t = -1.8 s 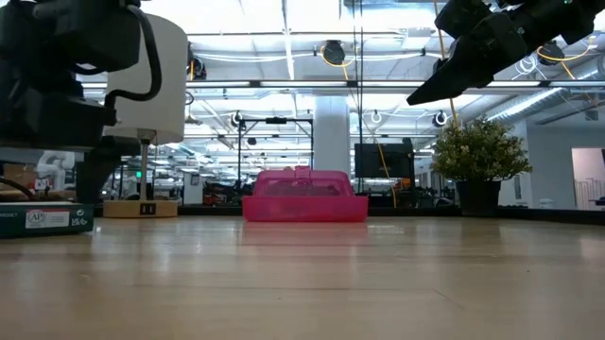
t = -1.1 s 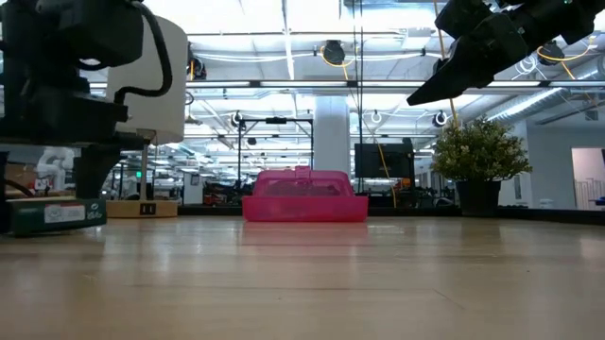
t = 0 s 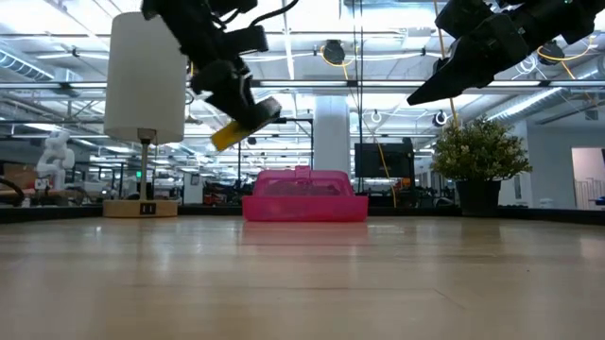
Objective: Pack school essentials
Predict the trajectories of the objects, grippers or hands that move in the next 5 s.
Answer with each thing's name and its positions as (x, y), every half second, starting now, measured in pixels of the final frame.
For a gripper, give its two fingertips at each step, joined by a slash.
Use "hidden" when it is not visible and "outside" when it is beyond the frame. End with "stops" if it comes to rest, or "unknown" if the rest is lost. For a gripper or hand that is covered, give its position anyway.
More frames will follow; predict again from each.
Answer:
green and yellow crayon box: (246, 124) (265, 148) (284, 173) (287, 183) (290, 200) stops
robot's left gripper: (258, 123)/(253, 130) (295, 131)/(296, 138) (300, 170)/(304, 174) (293, 180)/(298, 184) (290, 175)/(298, 183) (302, 91)/(311, 89) (260, 45)/(263, 37) (216, 104)/(217, 103) (195, 103)/(195, 103) (189, 92)/(188, 92) (180, 87)/(180, 87)
robot's right gripper: (417, 93)/(411, 99) (418, 94)/(411, 99) (418, 95)/(411, 100) (420, 97)/(413, 103) (420, 97)/(413, 103) (415, 91)/(409, 97) (410, 74)/(409, 75) (423, 86)/(423, 86) (457, 99)/(457, 99) (472, 88)/(472, 88) (478, 86)/(478, 86)

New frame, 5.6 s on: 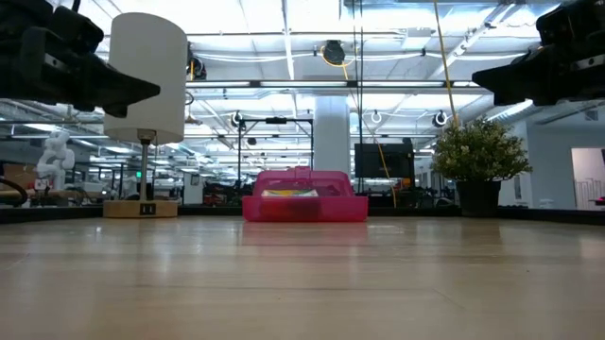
robot's left gripper: (158, 87)/(158, 87) (143, 82)/(143, 82) (143, 82)/(143, 82) (144, 80)/(144, 80) stops

